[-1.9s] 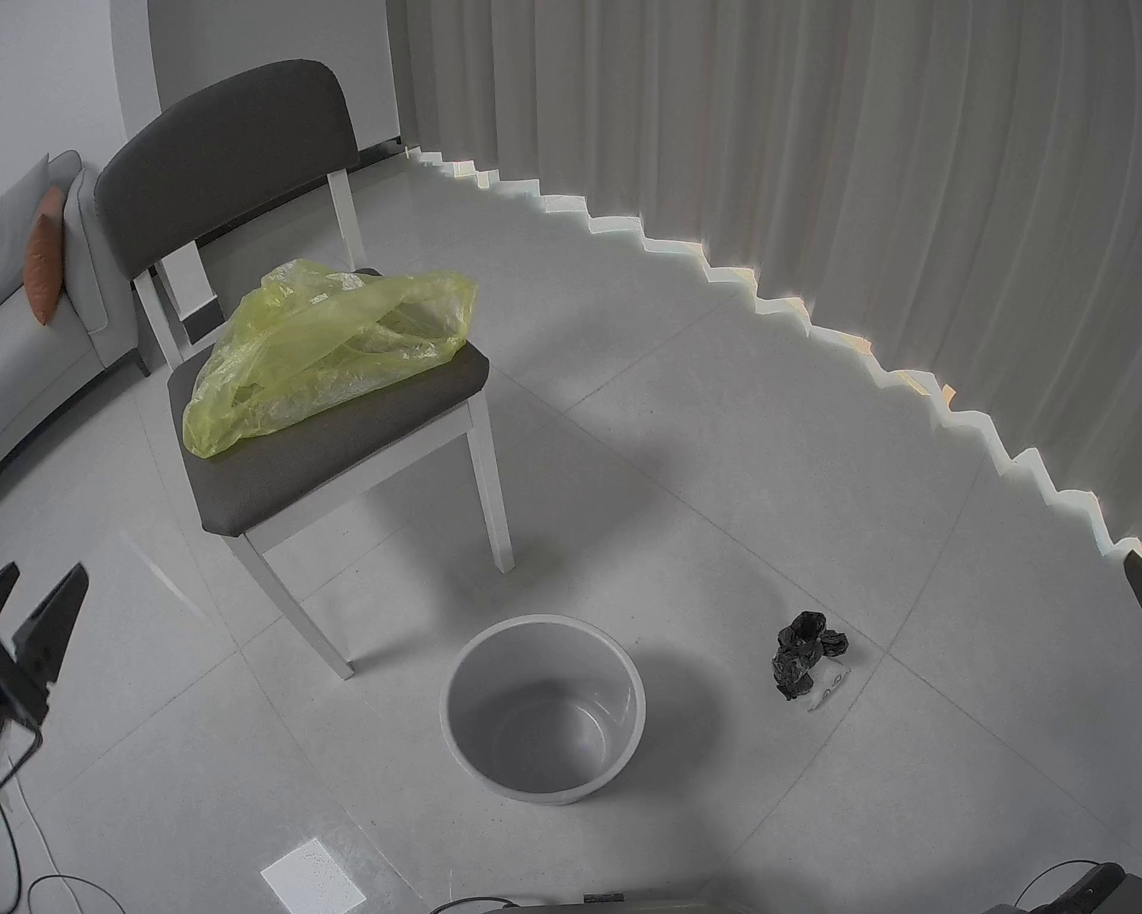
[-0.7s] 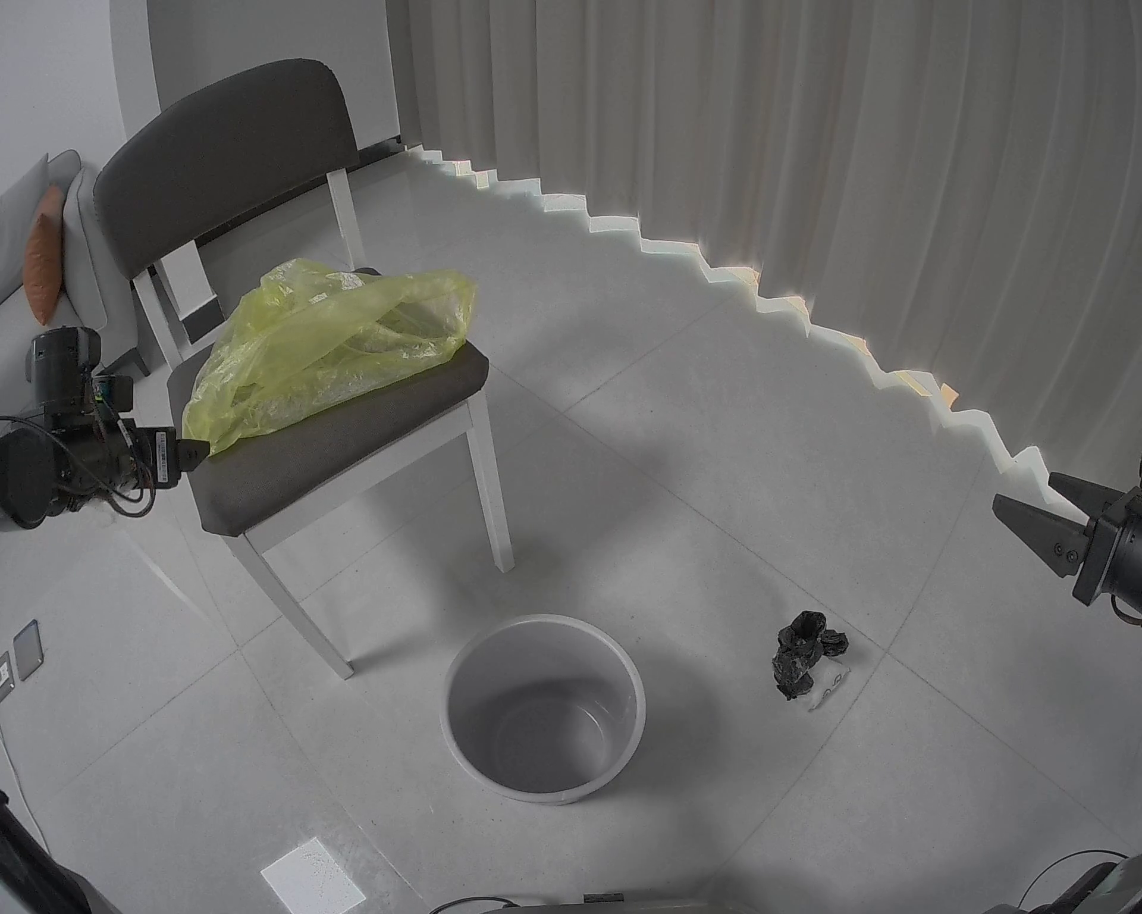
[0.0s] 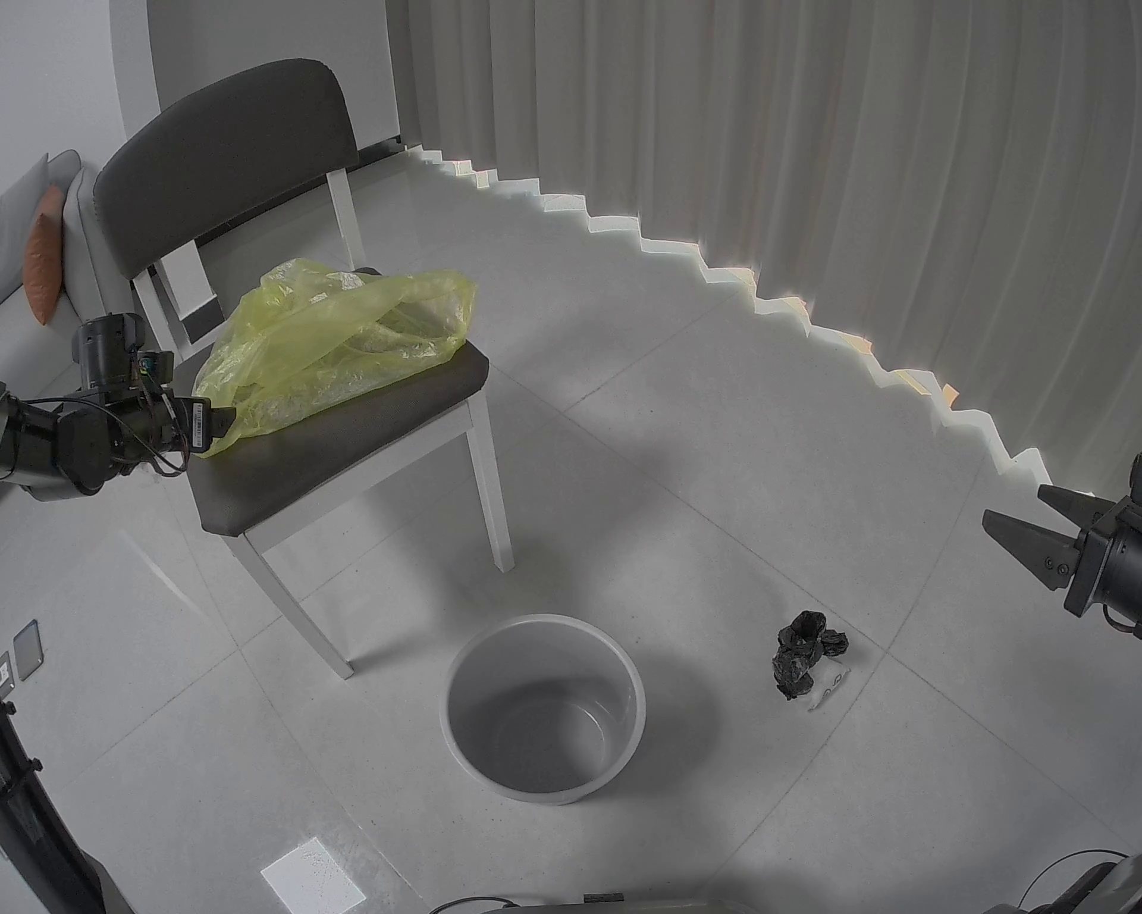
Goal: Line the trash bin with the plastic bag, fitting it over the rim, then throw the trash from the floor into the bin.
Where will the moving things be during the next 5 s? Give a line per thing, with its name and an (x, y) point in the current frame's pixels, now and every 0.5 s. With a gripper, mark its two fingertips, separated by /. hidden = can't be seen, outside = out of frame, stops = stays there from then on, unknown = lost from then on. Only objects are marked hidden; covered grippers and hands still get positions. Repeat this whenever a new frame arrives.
yellow plastic bag: (323, 350) (323, 348) (314, 337) (305, 325) (325, 455) (418, 509) (500, 490) (519, 487) (500, 509) (503, 474) (511, 458)
robot's left gripper: (164, 411)/(233, 418) (196, 407)/(203, 408) (207, 378)/(211, 378) (240, 278)/(244, 280) (227, 207)/(229, 211) (315, 301)/(318, 309) (372, 365)/(376, 376) (382, 353)/(386, 363) (387, 298)/(391, 308) (395, 294)/(399, 303) (408, 285)/(413, 295)
robot's right gripper: (988, 516)/(1040, 494) (984, 524)/(1036, 500) (986, 524)/(1037, 499) (992, 540)/(1035, 504) (936, 519)/(973, 481) (857, 436)/(901, 430) (788, 340)/(844, 347) (750, 439)/(810, 435) (734, 535)/(795, 517) (724, 531)/(785, 517) (710, 516)/(765, 508)

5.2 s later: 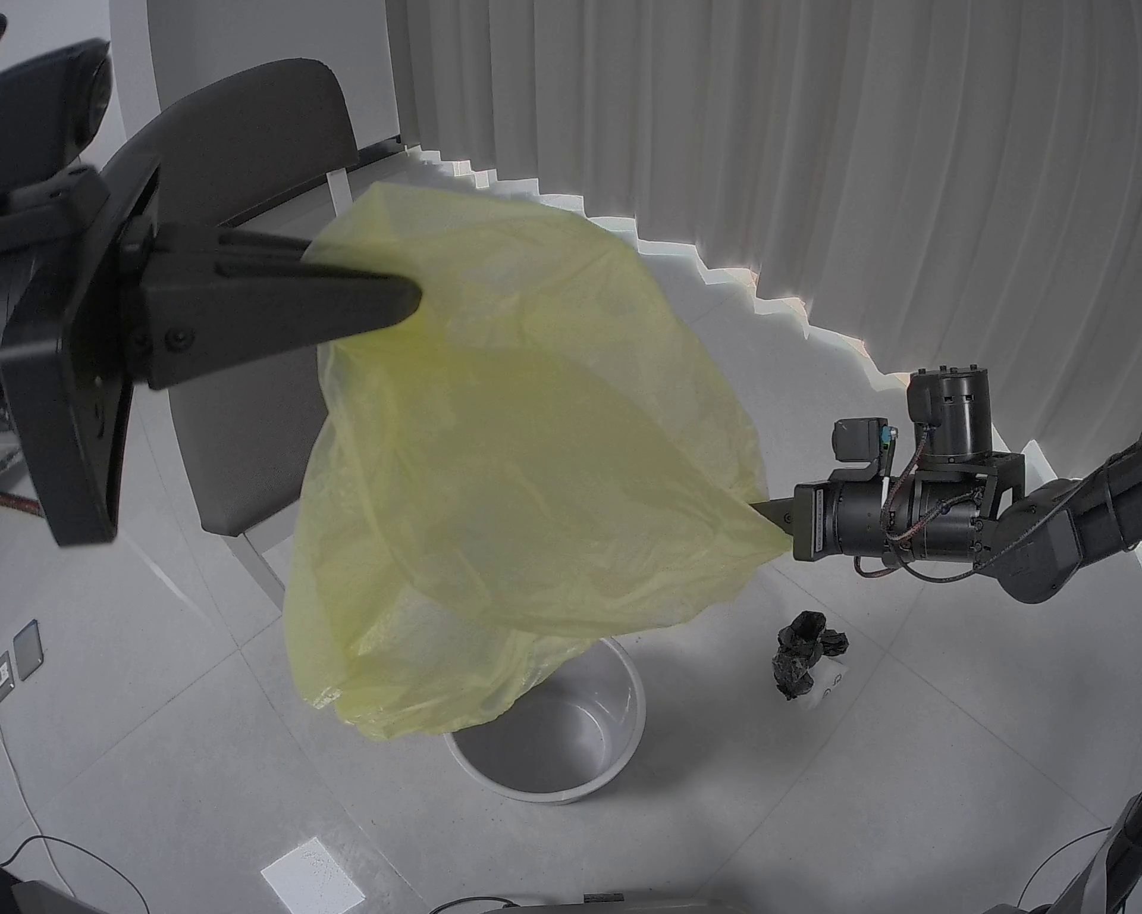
yellow plastic bag: (516, 457) (532, 473) (531, 496) (552, 539) (576, 584) (567, 627) (529, 665) (519, 674) (533, 666) (538, 671) (541, 697)
robot's left gripper: (414, 297)/(419, 307) (398, 273)/(405, 279) (399, 350)/(407, 352) (412, 473)/(418, 474) (430, 537)/(435, 538) (424, 642)/(429, 644) (373, 699)/(378, 700) (333, 715)/(338, 716) (383, 668)/(387, 668) (411, 689)/(415, 690) (401, 720)/(405, 722)
robot's right gripper: (732, 514)/(745, 513) (745, 538)/(749, 538) (723, 574)/(726, 573) (733, 603)/(737, 602) (767, 609)/(770, 609) (721, 663)/(724, 661) (690, 715)/(694, 713) (654, 702)/(657, 700) (681, 688)/(685, 687) (673, 703)/(676, 701) (655, 745)/(658, 743)

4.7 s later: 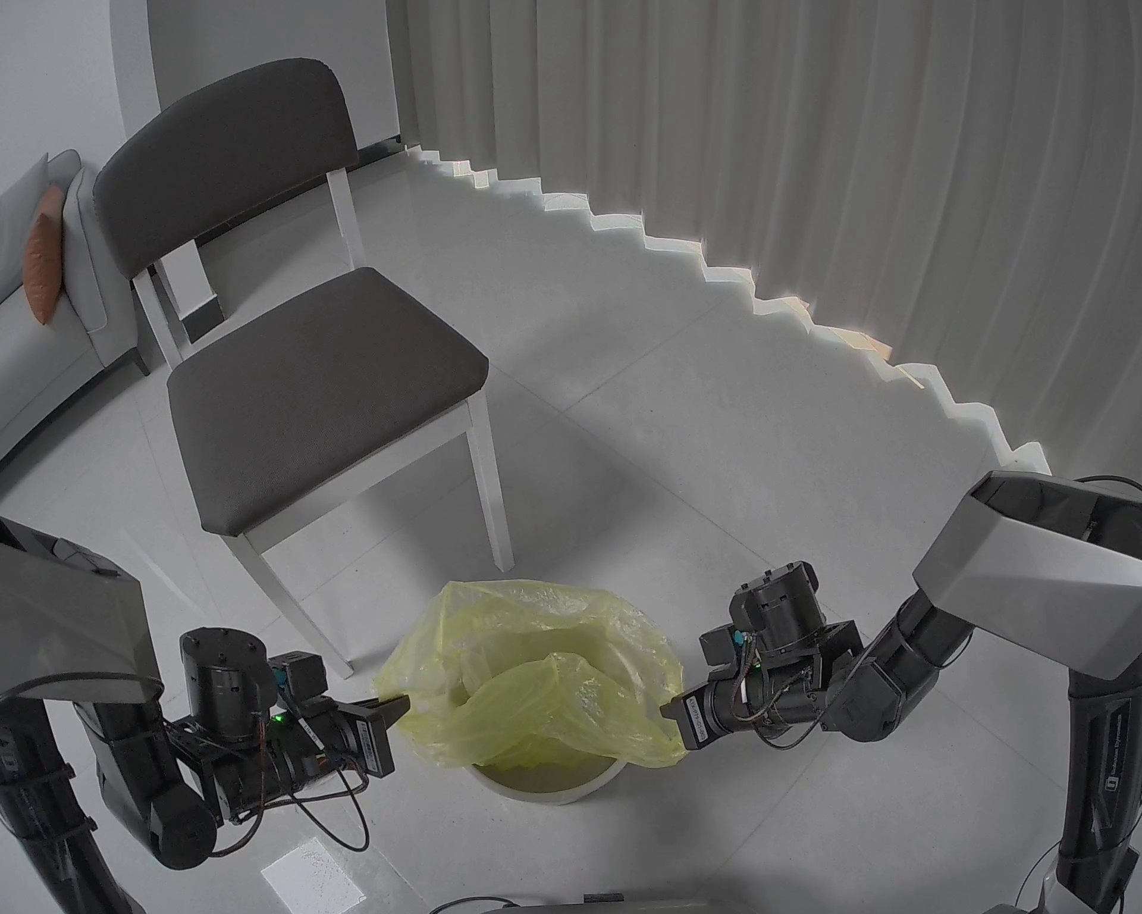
yellow plastic bag: (534, 678) (546, 709) (546, 728) (547, 735) (551, 734) (559, 746) (561, 753) stops
robot's left gripper: (405, 704)/(410, 705) (400, 738)/(404, 739) (369, 737)/(373, 738) (349, 727)/(352, 728) (372, 733)/(376, 734) (364, 725)/(368, 726) (364, 742)/(368, 744) (374, 736)/(377, 737) (394, 737)/(398, 739) (371, 723)/(426, 752) (362, 729)/(423, 760)
robot's right gripper: (664, 710)/(668, 709) (675, 772)/(679, 770) (732, 756)/(735, 754) (747, 740)/(750, 738) (713, 767)/(716, 765) (752, 783)/(755, 781) (755, 786)/(758, 784) (735, 773)/(737, 770) (717, 795)/(771, 736) (655, 745)/(715, 680) (569, 758)/(626, 690)

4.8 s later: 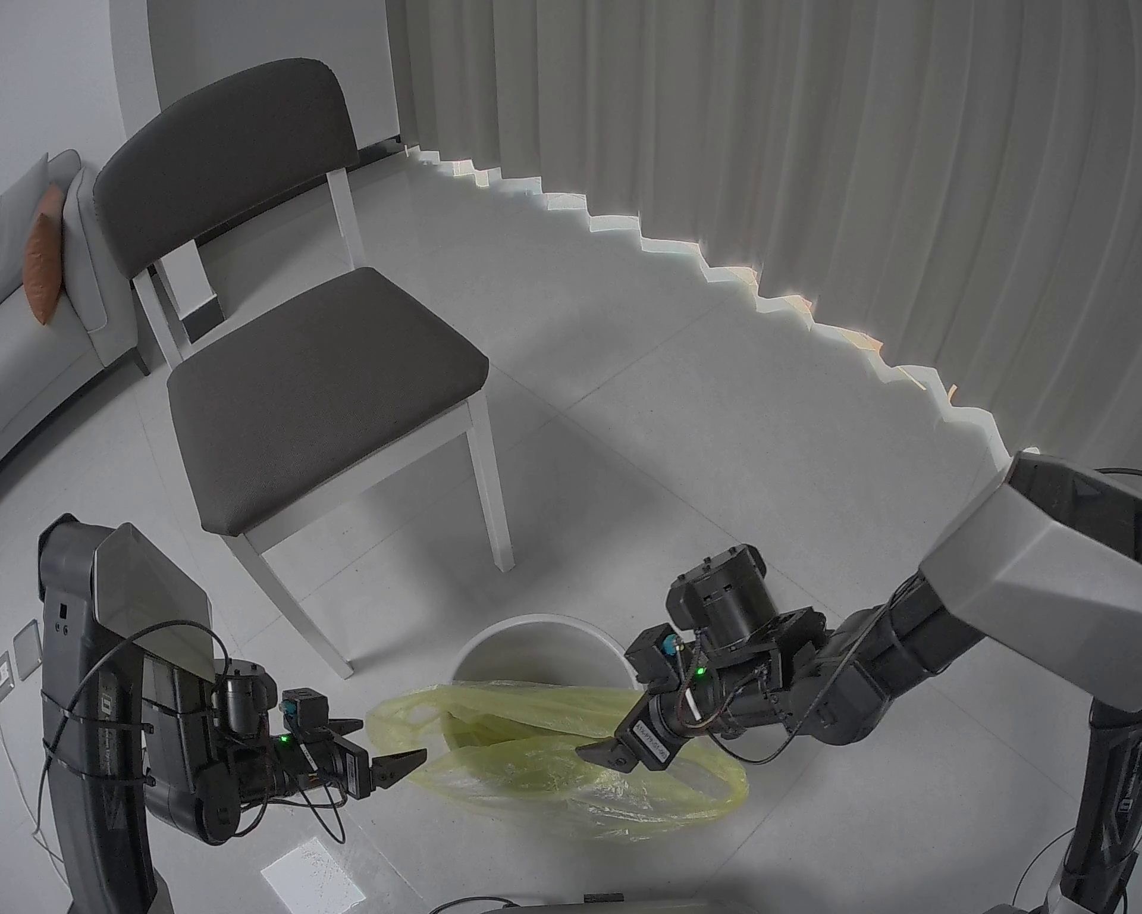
yellow plastic bag: (559, 757) (560, 754) (560, 746) (559, 717) (560, 698) stops
robot's left gripper: (365, 728)/(426, 759) (361, 728)/(422, 760) (357, 723)/(419, 756) (354, 717)/(417, 748) (350, 702)/(413, 728) (348, 697)/(412, 722) (345, 694)/(410, 716) (351, 669)/(416, 688) stops
robot's right gripper: (584, 749)/(642, 682) (561, 755)/(615, 688) (592, 698)/(594, 695) (580, 609)/(582, 606) (584, 586)/(586, 583) (579, 594)/(582, 592) (541, 611)/(599, 562) (591, 578)/(650, 528) (667, 643)/(721, 589) (666, 660)/(719, 608) (657, 673)/(706, 621)

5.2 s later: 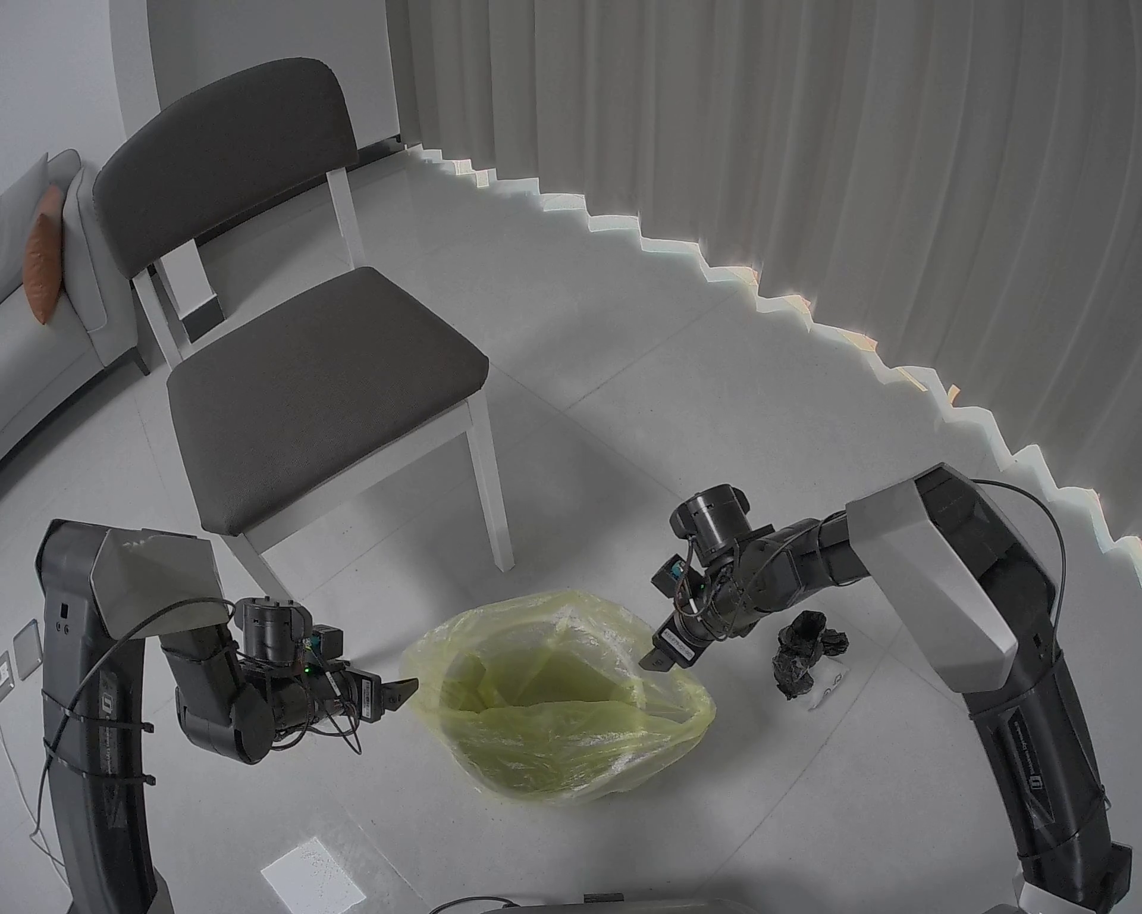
yellow plastic bag: (557, 694) (539, 714) (538, 712) (536, 688) (537, 668) stops
robot's left gripper: (352, 667)/(417, 687) (353, 662)/(418, 683) (346, 656)/(412, 675) (341, 657)/(406, 679) (351, 629)/(422, 647) (429, 603)/(503, 623) (477, 573)/(550, 598) (479, 629)/(548, 661) (474, 663)/(541, 702) (479, 729)/(546, 777) (490, 668)/(564, 708)
robot's right gripper: (645, 662)/(693, 607) (639, 737)/(681, 681) (641, 640)/(691, 584) (661, 589)/(717, 530) (632, 588)/(692, 526) (656, 598)/(717, 533) (721, 578)/(784, 514) (743, 571)/(805, 512) (748, 582)/(809, 522) (745, 596)/(805, 535) (747, 597)/(807, 535)

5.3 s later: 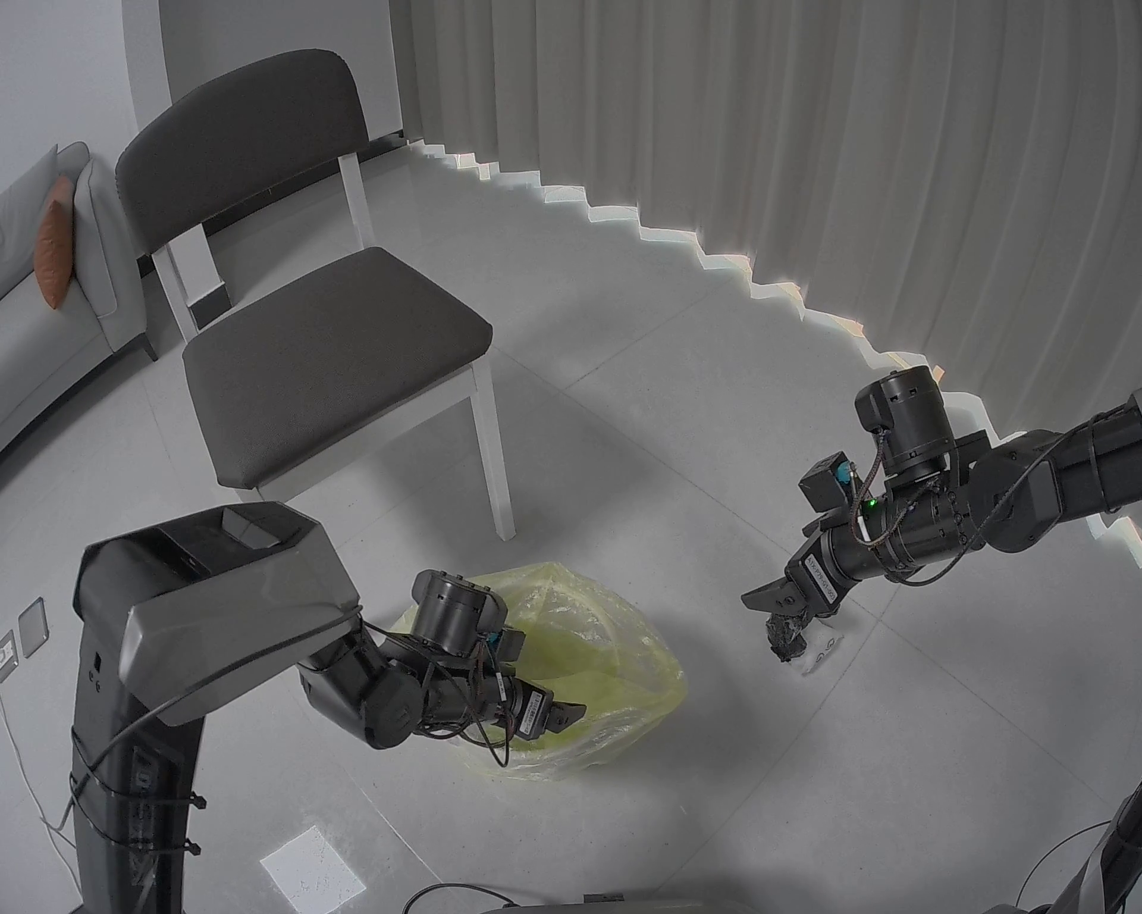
robot's left gripper: (510, 678)/(581, 713) (533, 731)/(599, 767) (541, 755)/(607, 797) (525, 745)/(593, 783) (555, 746)/(619, 794) (588, 731)/(651, 778) (519, 695)/(596, 740) (404, 636)/(483, 671) (383, 622)/(462, 656) (394, 620)/(472, 652) (492, 596)/(561, 619)
robot's right gripper: (748, 598)/(808, 536) (753, 601)/(812, 540) (753, 603)/(812, 542) (748, 598)/(807, 536) (747, 599)/(806, 538) (736, 608)/(795, 549) (681, 647)/(744, 585) (583, 722)/(643, 658) (584, 742)/(640, 683) (599, 763)/(647, 701) (599, 768)/(646, 707)

